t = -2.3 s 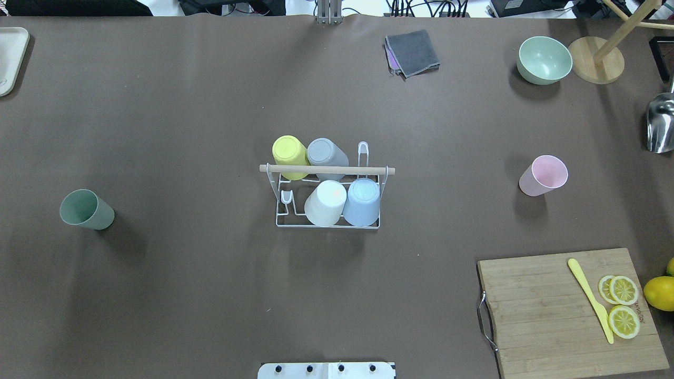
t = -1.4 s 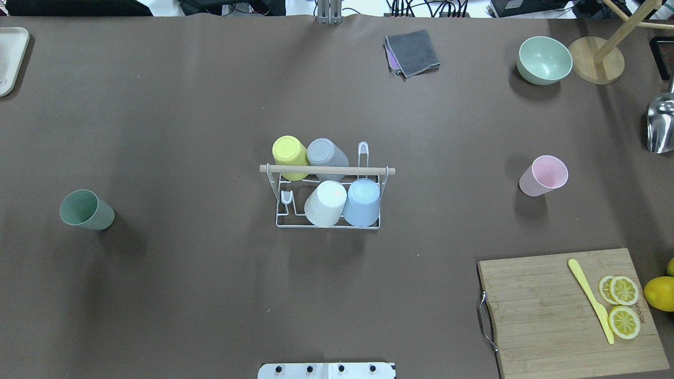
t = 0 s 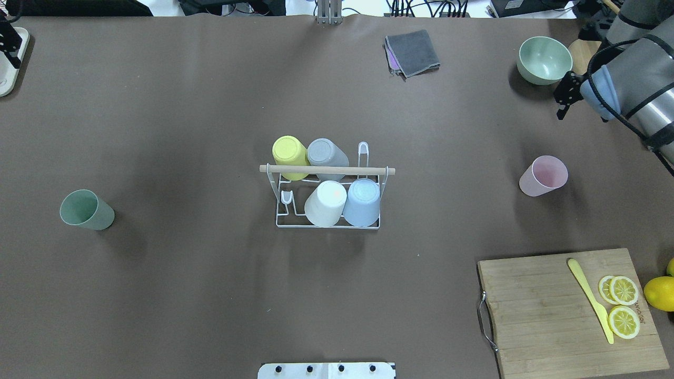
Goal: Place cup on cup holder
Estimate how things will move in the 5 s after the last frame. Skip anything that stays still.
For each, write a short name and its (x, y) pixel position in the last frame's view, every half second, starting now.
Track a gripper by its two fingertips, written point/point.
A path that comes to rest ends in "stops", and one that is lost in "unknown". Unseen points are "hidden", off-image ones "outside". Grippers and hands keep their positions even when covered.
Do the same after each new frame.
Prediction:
green cup: (87, 210) (87, 210) (87, 210) (87, 210) (87, 210) (87, 210) (83, 213) (78, 205) (73, 179) (77, 128) (118, 79)
pink cup: (543, 176) (543, 176) (543, 176) (543, 176) (543, 176) (545, 176) (547, 176) (548, 168) (549, 148) (539, 112) (534, 96)
robot's left gripper: outside/(18, 66) (6, 97)/(53, 94) (38, 135)/(83, 133) (57, 170)/(100, 170) (61, 189)/(104, 190) (68, 199)/(110, 201) (66, 215)/(106, 217) (71, 221)/(102, 221) (67, 186)/(97, 183) (74, 132)/(101, 126) (111, 70)/(137, 64)
robot's right gripper: (555, 120)/(595, 121) (524, 113)/(563, 115) (513, 125)/(550, 124) (515, 145)/(552, 141) (517, 160)/(553, 156) (516, 174)/(551, 170) (519, 183)/(549, 181) (520, 184)/(546, 183) (521, 157)/(546, 156) (511, 118)/(527, 116) (505, 101)/(504, 92)

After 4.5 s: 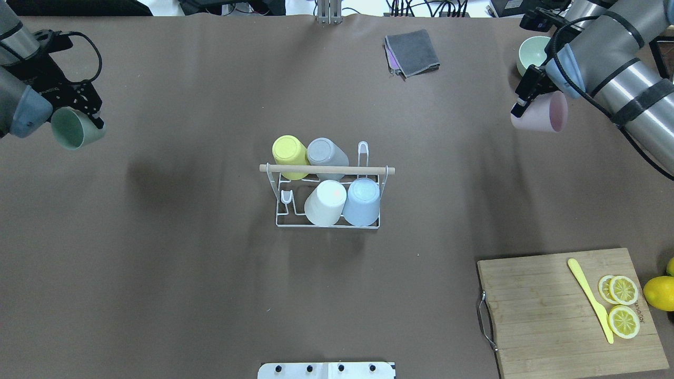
green cup: (77, 127) (118, 79) (156, 33) (198, 10) (232, 18) (270, 90) (277, 137) (280, 157) (281, 171) (280, 175) (280, 177)
pink cup: (539, 112) (534, 96) (558, 91) (585, 91) (577, 105) (539, 131) (509, 138) (474, 117) (438, 93) (412, 91) (386, 111)
robot's left gripper: (74, 131)/(101, 126) (112, 69)/(137, 64) (149, 23)/(174, 17) outside (222, 5)/(247, 6) (261, 81)/(286, 86) (268, 128)/(292, 136) (270, 151)/(295, 159) (272, 160)/(296, 168) (270, 165)/(294, 173) (270, 166)/(294, 174)
robot's right gripper: (511, 118)/(527, 115) (505, 101)/(504, 92) (547, 101)/(526, 87) (591, 98)/(559, 79) (584, 117)/(554, 92) (552, 145)/(528, 115) (520, 159)/(500, 128) (478, 131)/(459, 100) (442, 108)/(424, 77) (414, 105)/(395, 75) (386, 127)/(365, 98)

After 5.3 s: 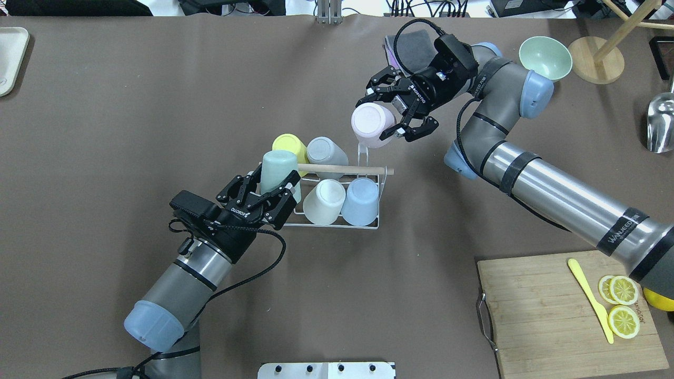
green cup: (280, 177) (279, 199) stops
pink cup: (373, 124) (365, 136) (360, 142) (357, 155) stops
robot's left gripper: (268, 165)/(295, 175) (260, 164)/(295, 176) (249, 139)/(285, 150) (205, 64)/(243, 71) (144, 6)/(186, 10) (61, 18)/(108, 21) outside/(15, 52) outside outside outside outside
robot's right gripper: (376, 140)/(355, 112) (367, 151)/(345, 123) (361, 154)/(340, 127) (365, 157)/(337, 122) (382, 128)/(354, 89) (422, 110)/(390, 80) (476, 98)/(438, 104) (489, 66)/(474, 110) (478, 146)/(495, 183) (547, 188)/(584, 207) (624, 201)/(662, 200)

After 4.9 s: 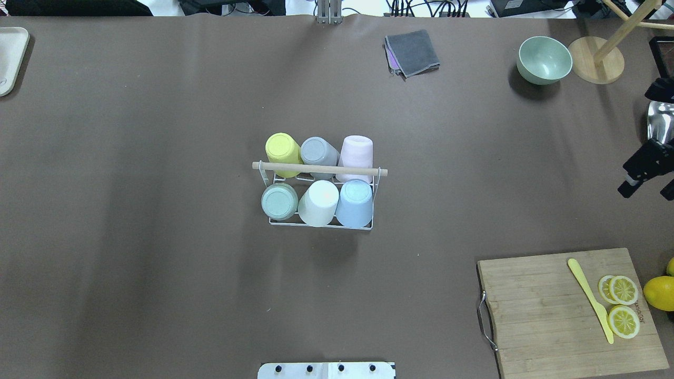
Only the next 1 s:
robot's right gripper: (614, 198)/(653, 200) outside outside

